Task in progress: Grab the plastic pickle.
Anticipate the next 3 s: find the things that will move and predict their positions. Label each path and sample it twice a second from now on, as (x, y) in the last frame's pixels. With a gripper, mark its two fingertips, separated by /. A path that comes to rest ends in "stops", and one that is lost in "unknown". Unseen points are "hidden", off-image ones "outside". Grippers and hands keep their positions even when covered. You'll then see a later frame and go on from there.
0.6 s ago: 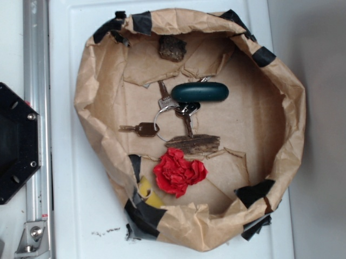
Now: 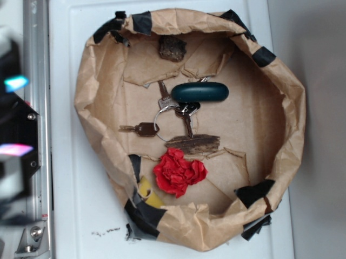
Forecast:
dark green plastic pickle: (200, 92) (200, 92) (200, 92) hidden (222, 93) (265, 88) hidden
black robot gripper: outside outside (207, 119)/(210, 64) (202, 125)/(206, 68) (220, 110)/(223, 78) (261, 108)/(265, 70) outside

